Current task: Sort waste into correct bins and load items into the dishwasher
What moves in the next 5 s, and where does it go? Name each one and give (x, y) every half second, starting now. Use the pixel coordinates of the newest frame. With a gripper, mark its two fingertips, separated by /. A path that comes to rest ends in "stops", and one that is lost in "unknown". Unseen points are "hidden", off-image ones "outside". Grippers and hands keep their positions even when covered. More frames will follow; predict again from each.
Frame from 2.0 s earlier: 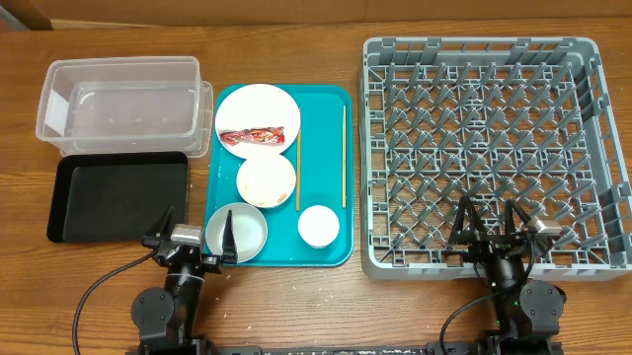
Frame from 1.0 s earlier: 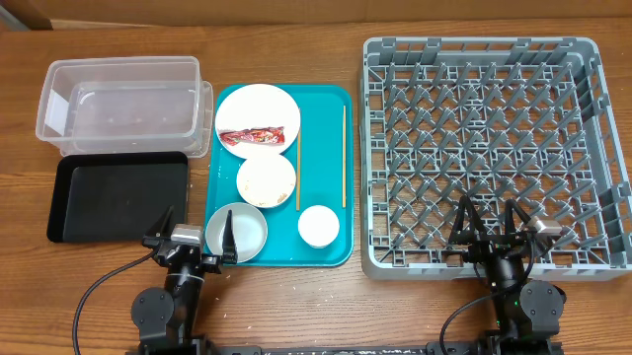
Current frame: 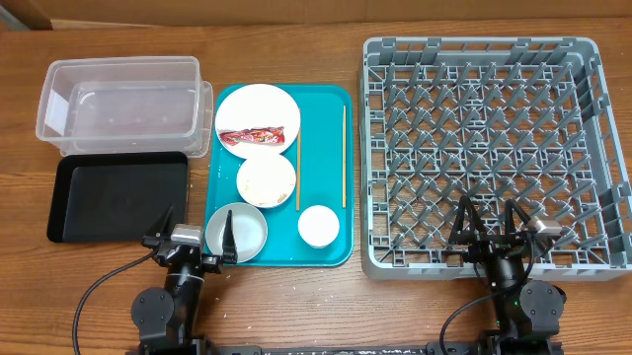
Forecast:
robot's left gripper: (174, 205)/(228, 211) (174, 205)/(228, 211) (174, 205)/(228, 211) (164, 196)/(222, 202) (140, 178)/(208, 186) (141, 88)/(207, 108) (196, 69)/(246, 84) (213, 101)/(254, 90) (235, 134)/(267, 110) (243, 139)/(272, 115) (259, 129)/(260, 129)
robot's right gripper: (464, 196)/(508, 199) (464, 196)/(508, 199) (465, 196)/(509, 198) (474, 190)/(520, 187) (477, 191)/(528, 185) (482, 179)/(537, 176) (476, 123)/(531, 131) (453, 126)/(502, 135) (451, 133)/(500, 142) (451, 134)/(499, 143) (447, 138)/(495, 149)

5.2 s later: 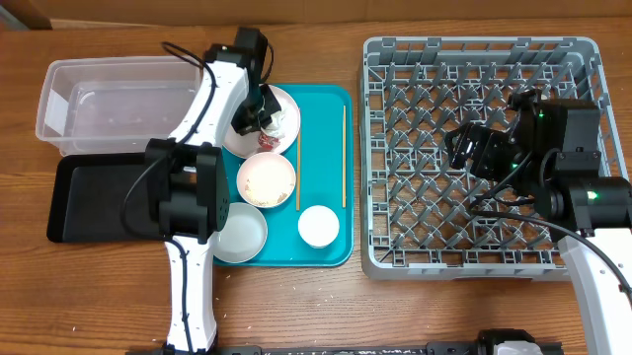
red snack wrapper: (264, 137) (201, 118) (147, 107) (130, 125) hidden hidden (124, 131) stops
crumpled white napkin: (272, 121) (206, 100) (154, 87) (157, 106) (158, 112) (158, 112) (158, 112) (158, 112) (158, 112) hidden (158, 112)
pink bowl: (266, 179) (266, 179) (266, 179) (266, 179) (266, 179) (266, 179) (266, 179) (268, 179) (267, 169) (229, 147) (159, 161)
white rice: (267, 184) (267, 184) (267, 184) (267, 184) (267, 184) (267, 184) (267, 184) (269, 184) (268, 174) (229, 152) (158, 168)
robot's left gripper: (261, 126)/(261, 126) (207, 67)/(207, 67) (137, 105)/(146, 96) (124, 117)/(162, 86) (165, 74)/(207, 53) (247, 124)/(293, 119) (289, 164)/(318, 161) (292, 183)/(307, 182) (294, 182)/(294, 182) (287, 149)/(287, 149) (164, 149)/(164, 149)

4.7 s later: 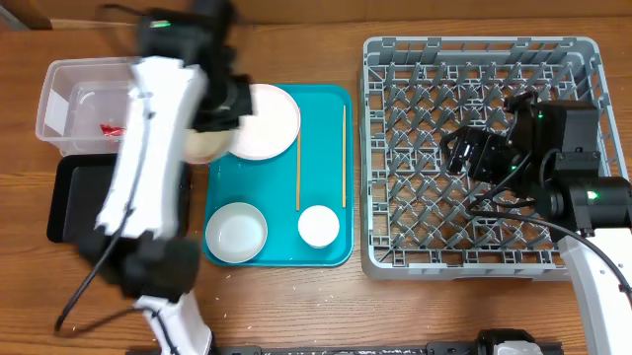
pink bowl: (204, 135) (129, 178) (116, 173) (103, 165) (116, 137) (209, 136) (261, 168) (263, 179) stops
white rice: (204, 141) (126, 185) (121, 203) (120, 212) stops
white cup: (318, 226) (318, 226) (318, 226) (318, 226) (318, 226) (318, 226) (318, 226) (318, 226) (317, 224) (318, 141) (330, 89)
robot's left gripper: (237, 127)/(237, 127) (154, 157)/(154, 157) (133, 170)/(133, 170) (85, 147)/(85, 147) (78, 143)/(78, 143) (257, 108)/(257, 108) (273, 178)/(294, 179) (288, 182)/(319, 193) (299, 218)/(304, 220) (325, 135)/(325, 135) (310, 95)/(310, 95)
robot's right gripper: (442, 142)/(488, 153) (442, 141)/(488, 151) (440, 142)/(486, 151) (440, 142)/(486, 151) (440, 140)/(486, 149) (440, 138)/(486, 147) (440, 138)/(486, 147) (440, 137)/(486, 146) (439, 137)/(485, 147) (405, 120)/(435, 122) (341, 109)/(348, 88)

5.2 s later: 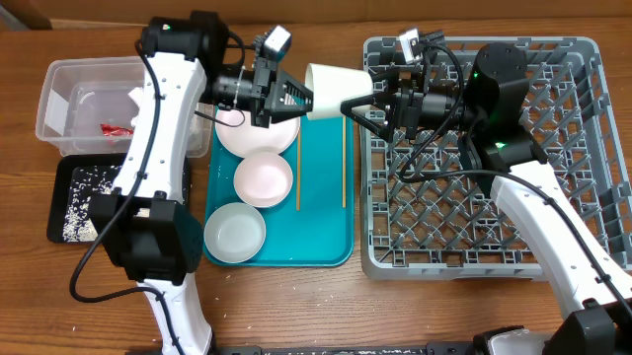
pink bowl: (263, 179) (263, 179) (263, 179) (263, 179) (263, 179) (263, 179) (263, 179) (263, 179) (293, 154) (358, 98) (424, 42)
white cup: (338, 91) (336, 99) (346, 119) (385, 173) (404, 211) (399, 216) stops
robot's left gripper: (324, 103)/(324, 103) (326, 108)/(327, 104) (256, 109)/(273, 96) (235, 108)/(268, 100) (231, 109)/(267, 104) (230, 110)/(268, 104) (159, 71)/(204, 58) (119, 77)/(167, 56) stops
robot's right gripper: (342, 108)/(349, 86) (343, 105)/(347, 90) (346, 112)/(358, 112) (388, 169)/(418, 178) (394, 199)/(426, 205) (376, 171)/(416, 178) (297, 157)/(328, 157) (284, 179)/(300, 179) (297, 180)/(297, 180) (397, 87)/(398, 87) (450, 34)/(452, 34)

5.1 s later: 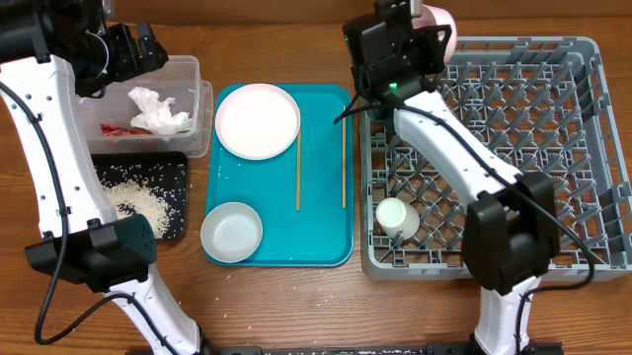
pink bowl: (433, 35) (422, 57) (415, 64) (414, 62) (417, 57) (418, 56) (418, 56) (430, 40) (442, 29) (428, 62) (420, 68)
robot's right gripper: (445, 36)/(447, 35) (437, 50)/(438, 50) (432, 54)/(433, 54) (394, 68)/(414, 54) (351, 71)/(385, 53) (455, 14)/(494, 37) (435, 69)/(455, 82) (449, 70)/(449, 70) (465, 30)/(465, 30) (440, 57)/(440, 57) (433, 64)/(434, 64)

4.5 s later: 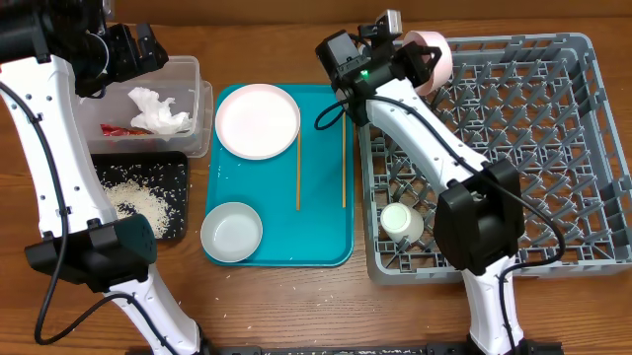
pink bowl: (428, 62) (420, 68) (413, 74) (399, 87) (387, 101) (385, 104) (385, 104) hidden hidden (385, 104) (385, 104)
grey bowl: (231, 232) (231, 232) (231, 232) (231, 232) (231, 232) (233, 227) (237, 220) (331, 101) (411, 118) (431, 140) (436, 136)
robot's right gripper: (440, 57)/(440, 57) (433, 64)/(434, 64) (421, 67)/(422, 67) (374, 87)/(394, 69) (275, 135)/(318, 111) (252, 215)/(276, 208) (269, 216)/(270, 216) (386, 100)/(387, 100) (429, 128)/(429, 128) (449, 130)/(449, 130) (451, 131)/(452, 131)

